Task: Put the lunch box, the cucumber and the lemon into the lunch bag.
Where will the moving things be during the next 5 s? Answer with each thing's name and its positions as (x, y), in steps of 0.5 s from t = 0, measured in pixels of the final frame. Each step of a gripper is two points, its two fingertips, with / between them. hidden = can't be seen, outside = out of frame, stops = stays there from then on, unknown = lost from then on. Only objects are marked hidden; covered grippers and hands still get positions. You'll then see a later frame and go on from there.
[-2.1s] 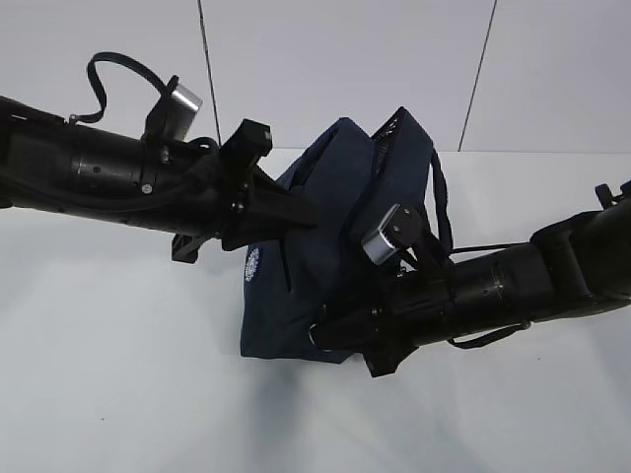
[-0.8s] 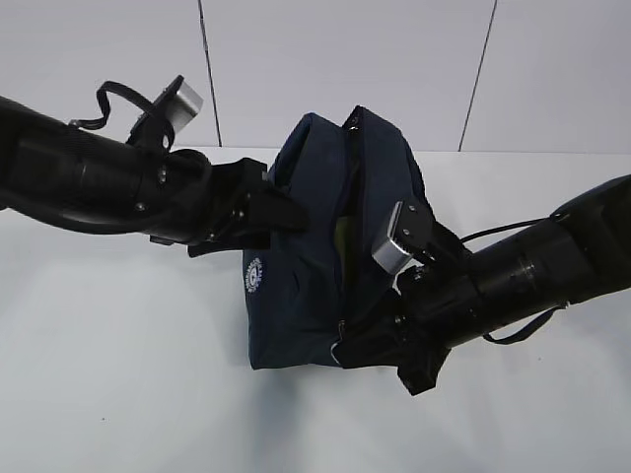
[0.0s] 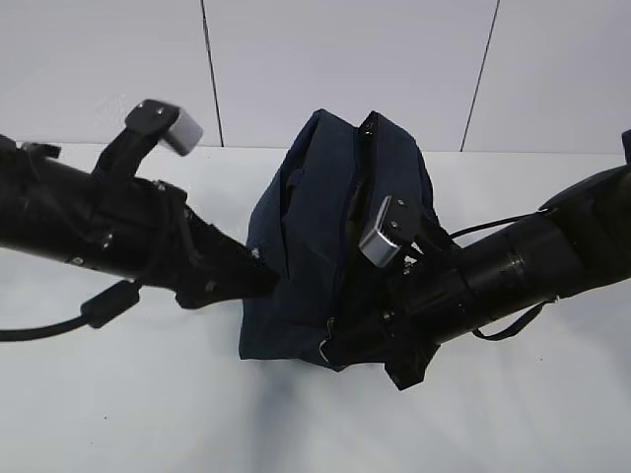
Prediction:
navy lunch bag: (330, 241) (330, 241) (330, 241) (330, 241) (330, 241) (331, 242) (332, 243) (331, 245) (327, 244) (321, 243) (316, 243)
robot's left gripper: (283, 267)/(307, 285) (310, 305)/(330, 340) (310, 306)/(330, 335) (320, 316)/(322, 319) (321, 315)/(322, 316) (324, 316)/(324, 316) (325, 317)/(325, 317) (320, 314)/(320, 314) (321, 314)/(321, 314) (321, 319)/(340, 341) (290, 331)/(318, 362)
robot's right gripper: (324, 355)/(325, 354) (326, 358)/(327, 356) (325, 361)/(326, 359) (325, 361)/(326, 359) (327, 364)/(327, 362) (337, 368)/(338, 366) (343, 374)/(344, 372) (354, 356)/(354, 355) (359, 336)/(359, 335) (364, 347)/(364, 345) (342, 330)/(343, 328)

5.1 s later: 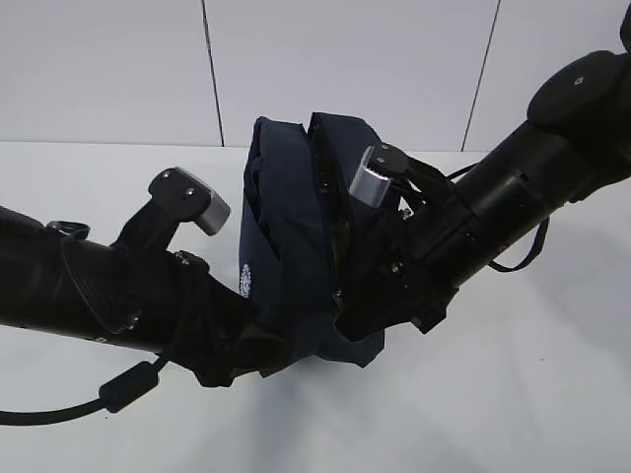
navy lunch bag: (315, 243) (317, 242) (325, 246) (328, 249) (332, 252) (334, 253) (335, 249) (335, 245) (339, 244) (338, 242) (332, 238)
robot's left gripper: (291, 330)/(320, 359) (289, 328)/(318, 356) (293, 329)/(308, 343) (305, 329)/(306, 331) (309, 340)/(310, 341) (305, 357)/(306, 358) (304, 355)/(305, 356) (304, 352)/(304, 353) (305, 350)/(306, 351) (310, 350)/(310, 351) (311, 347)/(312, 348)
robot's right gripper: (342, 331)/(342, 330) (326, 332)/(326, 330) (326, 337)/(326, 335) (330, 338)/(330, 336) (346, 320)/(346, 318) (343, 311)/(343, 309) (344, 262)/(345, 261) (359, 220)/(360, 220) (348, 196)/(349, 196) (331, 179)/(333, 179) (290, 145)/(292, 146)

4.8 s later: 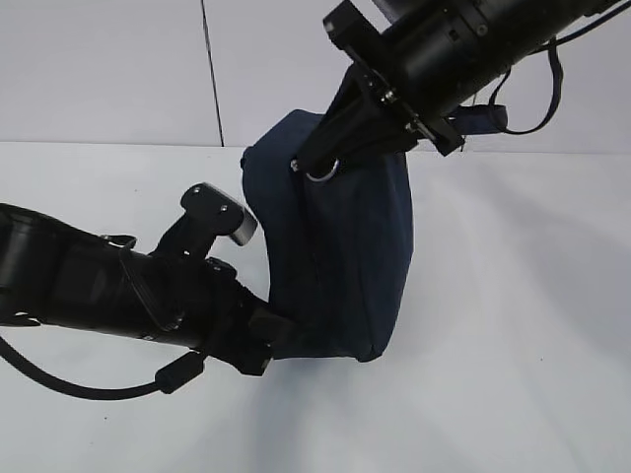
navy lunch bag: (333, 236) (331, 245) (338, 253) (341, 257) (340, 257) (338, 263) (333, 265) (330, 271) (309, 254) (284, 229) (263, 208)
robot's left gripper: (310, 349)/(311, 350) (304, 349)/(305, 350) (301, 351)/(302, 352) (297, 353)/(298, 354) (296, 355)/(297, 356) (290, 368)/(290, 369) (285, 367)/(285, 367) (277, 364)/(277, 365) (271, 363)/(271, 364) (211, 304)/(212, 305) (192, 253)/(193, 253)
robot's right gripper: (300, 156)/(302, 157) (305, 144)/(307, 145) (322, 144)/(324, 144) (332, 157)/(334, 157) (351, 128)/(353, 128) (370, 114)/(371, 114) (358, 125)/(359, 125) (358, 175)/(359, 175) (350, 175)/(352, 174) (340, 126)/(351, 124) (364, 121)/(379, 117)

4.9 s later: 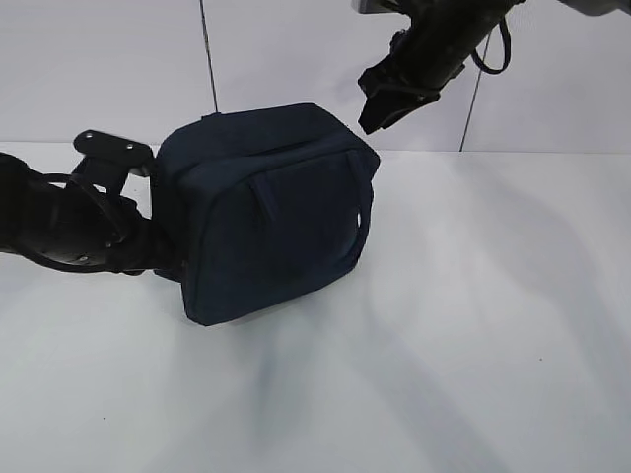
navy lunch bag: (264, 211) (258, 197) (251, 187) (248, 191) (244, 194) stops
robot's left gripper: (196, 257)/(197, 258) (192, 217)/(193, 217) (165, 212)/(207, 219) (140, 183)/(190, 185) (119, 147)/(171, 147) (118, 119)/(167, 121) (125, 114)/(173, 121) (125, 115)/(173, 120) (125, 115)/(173, 120) (127, 118)/(174, 122) (131, 127)/(179, 133)
robot's right gripper: (363, 128)/(377, 123) (366, 117)/(382, 116) (372, 119)/(388, 117) (387, 95)/(405, 92) (406, 22)/(426, 20) (421, 42)/(441, 41) (459, 116)/(479, 109) (550, 247)/(574, 230) outside outside outside

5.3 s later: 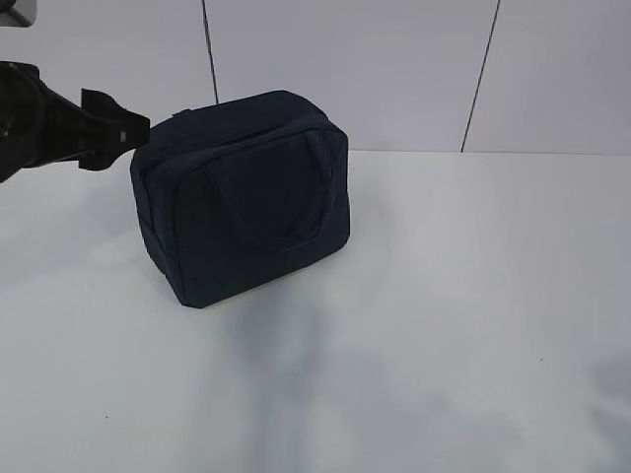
robot's left gripper: (131, 127)/(178, 132) (131, 128)/(178, 132) (131, 128)/(178, 132) (131, 128)/(178, 132) (131, 128)/(178, 131) (132, 128)/(177, 131) (139, 128)/(182, 136) (73, 136)/(121, 146) outside outside outside

